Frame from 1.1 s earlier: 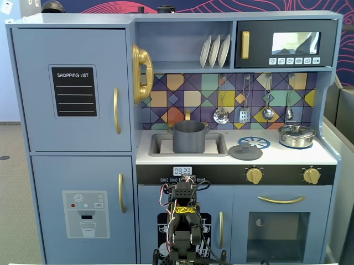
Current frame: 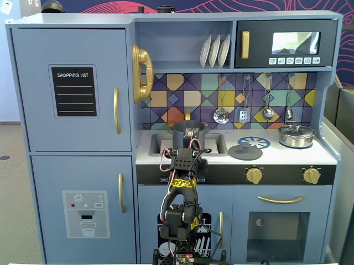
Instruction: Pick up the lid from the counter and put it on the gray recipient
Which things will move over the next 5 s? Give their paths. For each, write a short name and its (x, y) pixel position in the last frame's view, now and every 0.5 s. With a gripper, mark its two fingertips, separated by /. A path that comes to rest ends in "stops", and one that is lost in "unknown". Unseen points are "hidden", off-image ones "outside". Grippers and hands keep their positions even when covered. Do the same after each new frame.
gray lid: (246, 152) (246, 152) (246, 152) (246, 152) (247, 152) (249, 152) (248, 152) (241, 135) (207, 119) (190, 121) (190, 124)
black robot gripper: (192, 150)/(197, 151) (218, 145)/(228, 148) (228, 147)/(242, 150) (236, 145)/(249, 149) (241, 146)/(251, 148) (245, 146)/(253, 148) (246, 146)/(252, 147) (237, 130)/(243, 131) (204, 115)/(210, 115) (186, 116)/(192, 116) (186, 119)/(192, 119)

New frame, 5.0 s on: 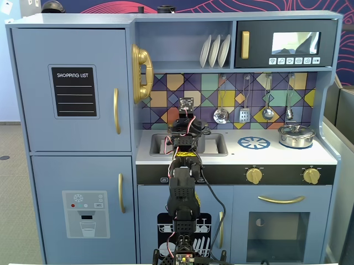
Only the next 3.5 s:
black robot gripper: (186, 119)/(192, 119) (186, 120)/(194, 120) (185, 120)/(196, 120) (185, 120)/(199, 121) (185, 123)/(197, 124) (184, 148)/(190, 148) (184, 188)/(188, 188) (183, 191)/(188, 191)

